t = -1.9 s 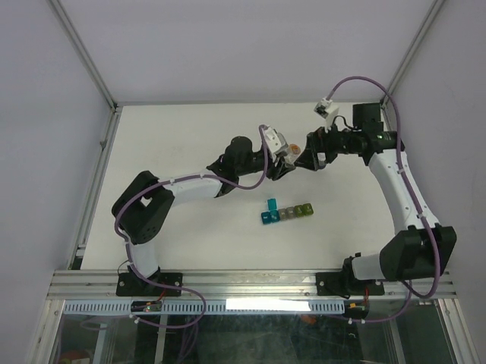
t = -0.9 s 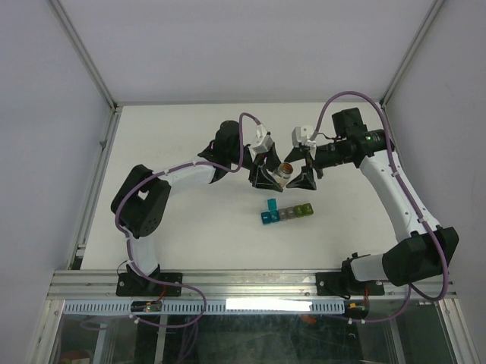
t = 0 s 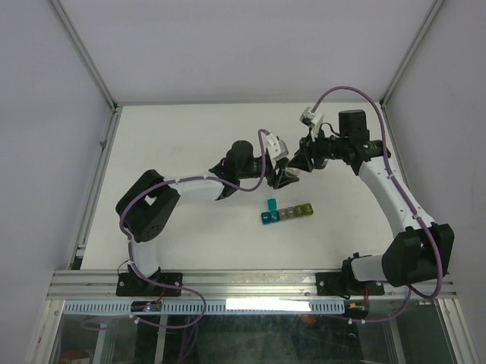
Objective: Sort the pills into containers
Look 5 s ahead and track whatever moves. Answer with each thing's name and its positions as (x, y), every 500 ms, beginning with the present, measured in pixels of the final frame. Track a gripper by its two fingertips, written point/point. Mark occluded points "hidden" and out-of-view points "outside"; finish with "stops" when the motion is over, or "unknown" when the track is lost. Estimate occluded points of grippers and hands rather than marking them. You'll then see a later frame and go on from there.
clear pill bottle with orange cap: (292, 168) (289, 158) (289, 173) (290, 171) (291, 169) (297, 171) (334, 176) (357, 180) (364, 180) stops
robot's left gripper: (294, 164)/(298, 176) (291, 159)/(293, 171) (294, 174)/(292, 187) (294, 175)/(291, 188) (297, 166)/(298, 179) (287, 154)/(293, 180) (255, 146)/(263, 171) (240, 181)/(253, 202) (253, 200)/(261, 221) (256, 210)/(263, 229) (262, 209)/(268, 225)
robot's right gripper: (289, 163)/(295, 156) (302, 171)/(311, 145) (290, 182)/(290, 158) (289, 178)/(290, 164) (292, 169)/(295, 159) (300, 168)/(304, 159) (335, 171)/(344, 166) (354, 172)/(364, 169) (346, 168)/(366, 158) (293, 185)/(295, 181) (286, 190)/(288, 189)

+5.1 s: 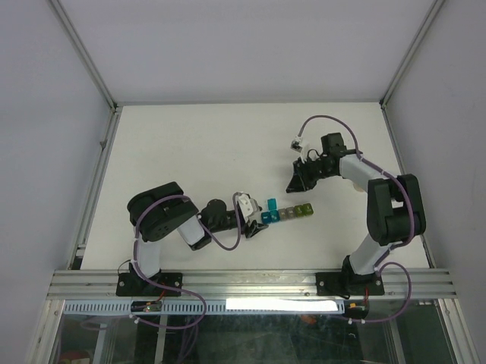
robot's left gripper: (262, 209)/(268, 225) (268, 211)/(271, 221) (268, 211)/(271, 221) (269, 211)/(272, 221) (270, 211)/(273, 221) (270, 211)/(273, 221) (271, 210)/(274, 220) (272, 210)/(275, 219) (265, 194)/(275, 213) (246, 153)/(260, 166) (223, 118)/(239, 141)
robot's right gripper: (286, 190)/(288, 189) (279, 195)/(280, 194) (276, 203)/(276, 202) (277, 216)/(277, 215) (275, 207)/(276, 206) (278, 212)/(279, 211) (280, 217)/(280, 217) (285, 212)/(286, 209) (300, 196)/(307, 183) (329, 165)/(355, 149) (347, 141)/(383, 124)

